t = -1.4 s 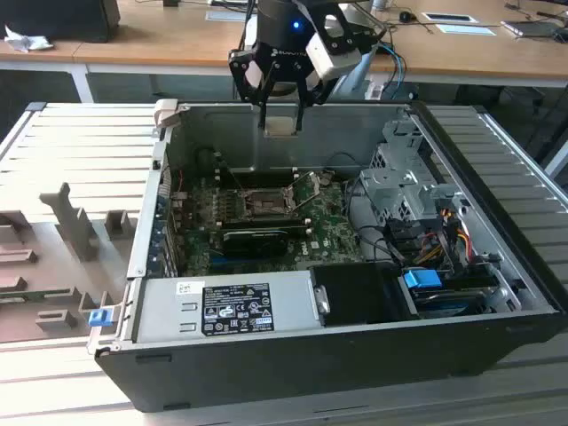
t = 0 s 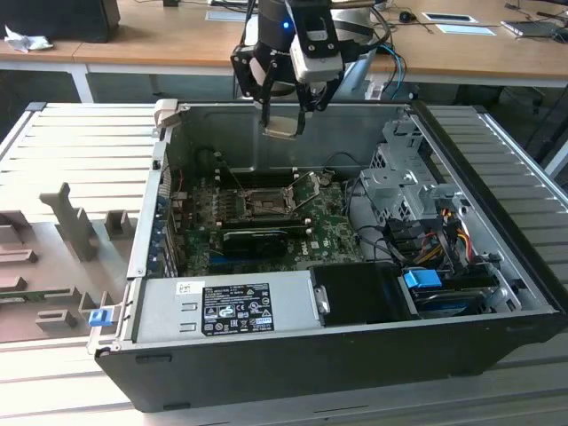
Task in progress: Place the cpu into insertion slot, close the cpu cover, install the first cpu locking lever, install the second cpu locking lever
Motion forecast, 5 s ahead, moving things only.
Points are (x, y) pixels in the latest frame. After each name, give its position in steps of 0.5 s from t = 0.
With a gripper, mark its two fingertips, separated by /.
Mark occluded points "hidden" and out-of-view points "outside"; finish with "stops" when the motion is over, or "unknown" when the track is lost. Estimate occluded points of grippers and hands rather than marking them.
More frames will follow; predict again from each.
gripper: (299, 136)/(268, 131) (297, 137)/(268, 131) (295, 139)/(266, 132) (296, 141)/(267, 132) (296, 143)/(269, 133) (296, 144)/(269, 134) (296, 146)/(269, 135) stops

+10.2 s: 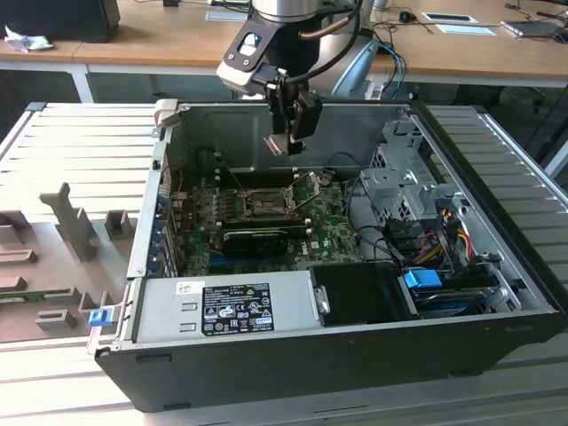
silver cpu chip: (283, 143) (283, 144) (282, 145) (282, 146) (282, 147) (282, 148) (281, 149) (280, 151) stops
gripper: (294, 159)/(281, 141) (294, 160)/(281, 142) (294, 161)/(281, 143) (293, 162)/(280, 144) (293, 163)/(280, 145) (292, 164)/(280, 146) (292, 165)/(279, 147) (291, 167)/(279, 149) stops

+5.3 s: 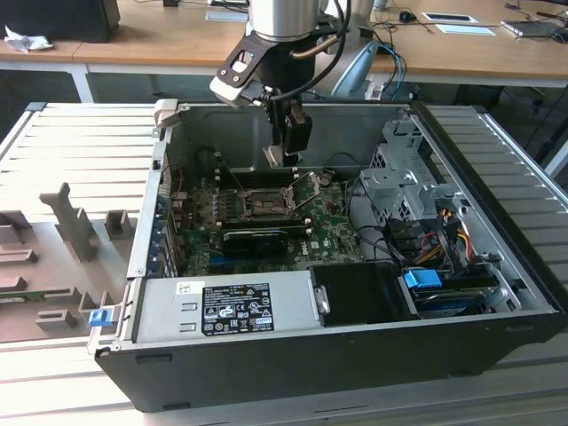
silver cpu chip: (280, 155) (280, 156) (280, 158) (280, 160) (280, 162) (280, 164) (280, 166) (280, 167) (279, 170) (279, 172) (278, 174)
gripper: (290, 172)/(281, 153) (289, 173)/(282, 154) (289, 174)/(282, 156) (288, 177)/(282, 158) (288, 179)/(281, 160) (288, 181)/(281, 162) (288, 183)/(281, 164) (288, 184)/(281, 165) (287, 186)/(281, 167) (287, 189)/(280, 170) (286, 192)/(280, 173)

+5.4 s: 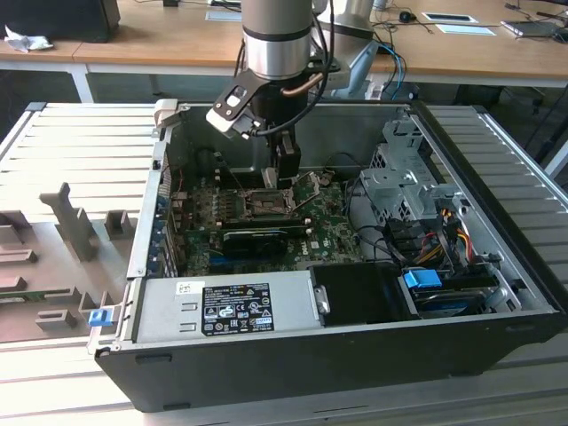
silver cpu chip: (277, 177) (274, 184) (272, 189) (271, 191) (270, 194) (269, 197) stops
gripper: (283, 196)/(277, 176) (279, 202)/(275, 183) (277, 210)/(273, 191) (275, 213)/(272, 194) (274, 212)/(271, 193) (272, 214)/(269, 196) stops

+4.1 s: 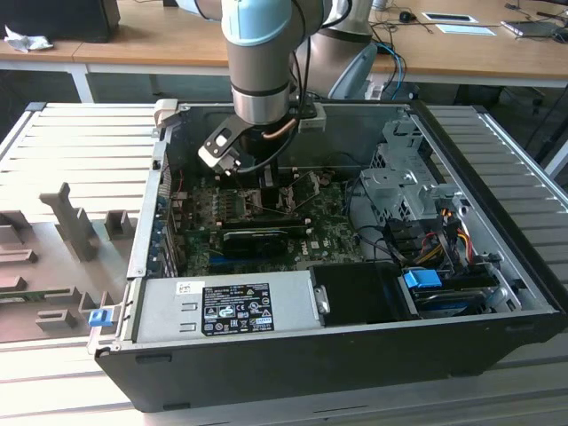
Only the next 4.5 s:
gripper: (270, 217)/(267, 199) (270, 218)/(267, 200) (270, 218)/(267, 200) (270, 219)/(267, 199) (271, 218)/(267, 197) (270, 209)/(269, 201) (269, 204)/(269, 203) (269, 202)/(269, 202) stops

